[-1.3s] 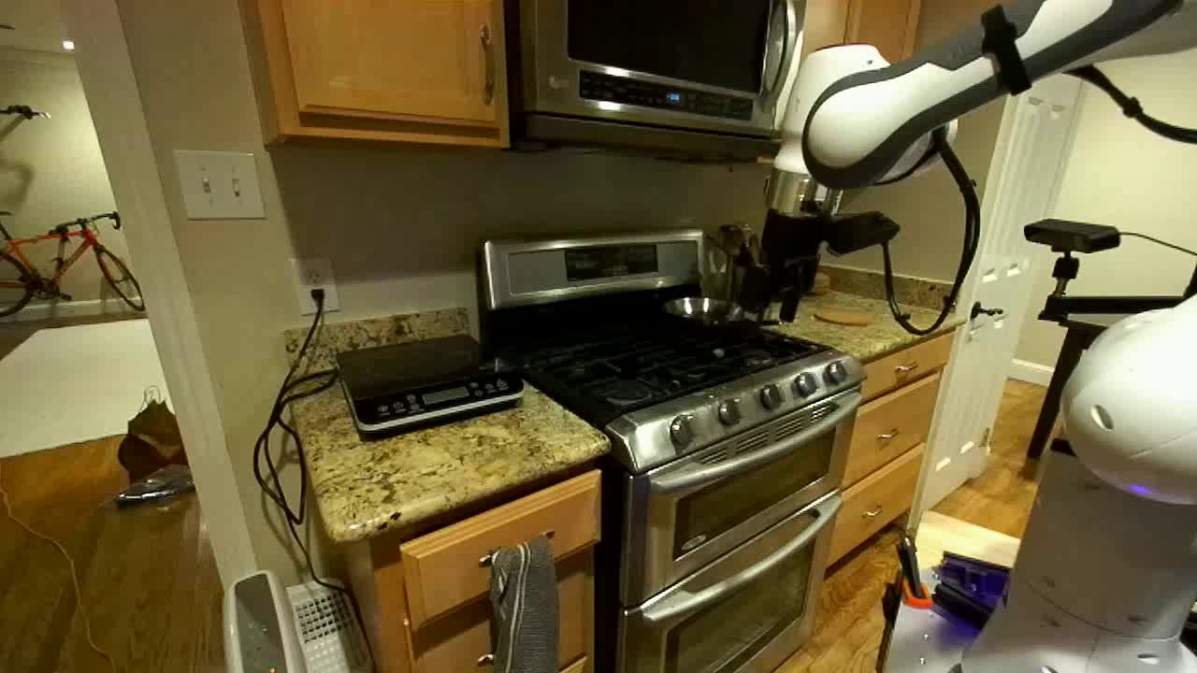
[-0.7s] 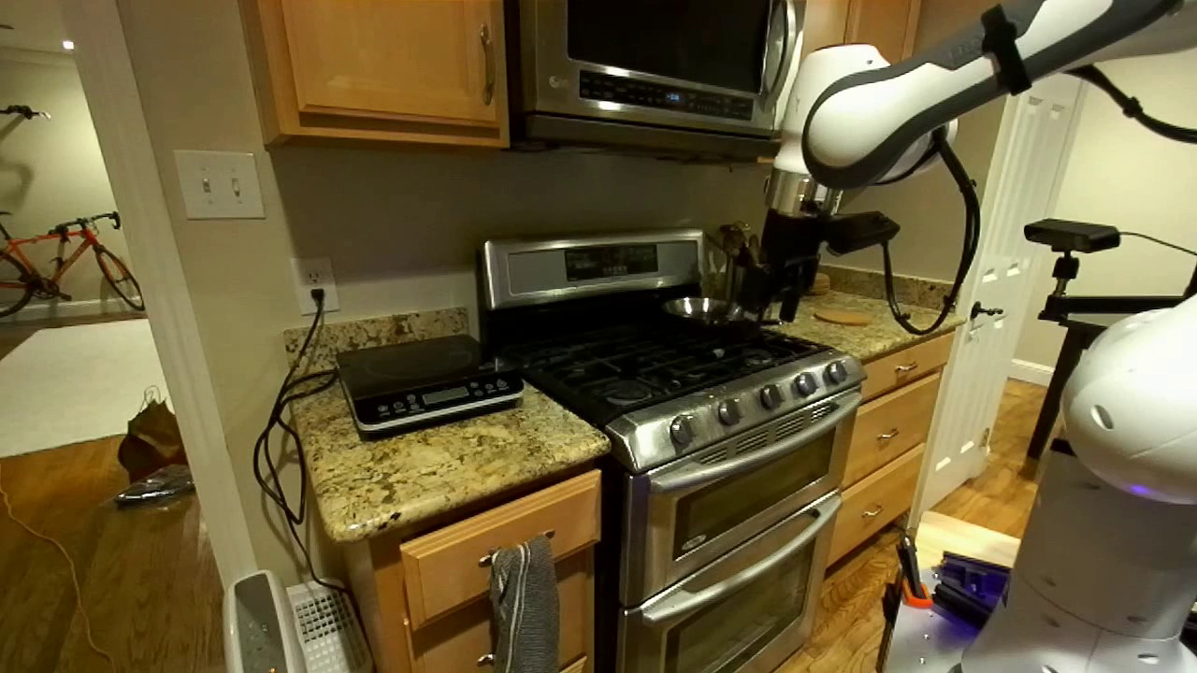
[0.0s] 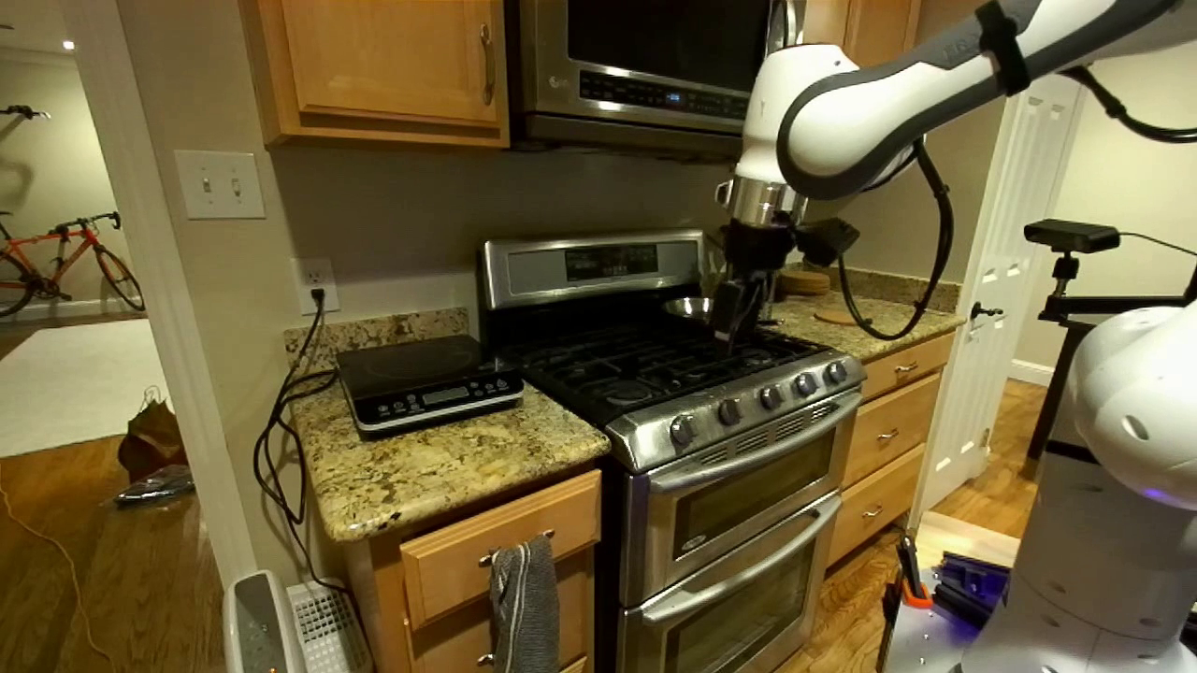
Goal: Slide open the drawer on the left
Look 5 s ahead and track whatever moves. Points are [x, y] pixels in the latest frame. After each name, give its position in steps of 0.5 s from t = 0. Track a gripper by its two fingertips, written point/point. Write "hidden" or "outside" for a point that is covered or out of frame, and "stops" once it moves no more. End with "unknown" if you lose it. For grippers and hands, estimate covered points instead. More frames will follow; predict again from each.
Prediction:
gripper: [745, 330]/[721, 351] [688, 370]/[678, 395] [684, 373]/[676, 399] [661, 410]/[656, 444] [611, 467]/[613, 518] [609, 473]/[611, 524] [593, 478]/[603, 532] [561, 493]/[581, 549] [540, 496]/[560, 550] [536, 501]/[557, 554] [528, 520]/[551, 571]

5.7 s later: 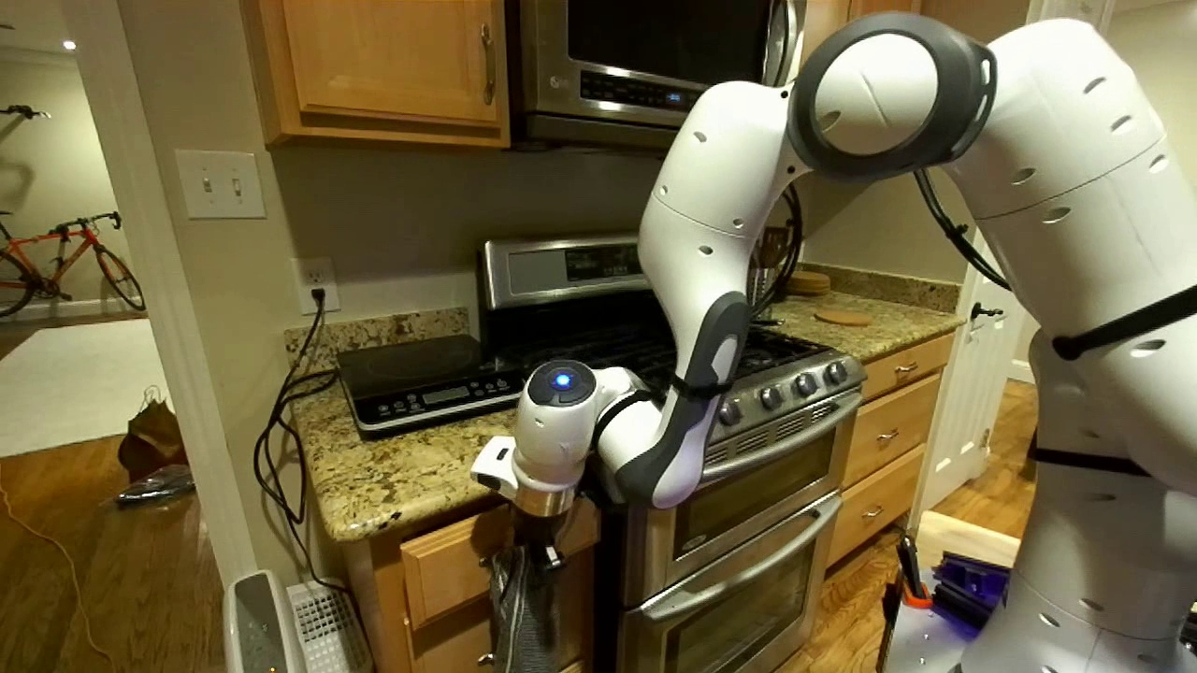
wooden drawer: [501, 546] [501, 546] [503, 547] [510, 560] [519, 576] [520, 578] [523, 581] [533, 591] [541, 598] stops
grey dish towel: [524, 608] [524, 608] [527, 609] [540, 623] [560, 641] [563, 643] [569, 647] [584, 658] hidden hidden hidden
gripper: [520, 540]/[537, 580] [516, 546]/[522, 560] [517, 549]/[522, 559] [530, 566]/[535, 577] [556, 599]/[562, 612] [554, 596]/[560, 608] [557, 602]/[564, 615] [585, 638]/[593, 652] [606, 671]/outside [580, 671]/outside [604, 661]/outside

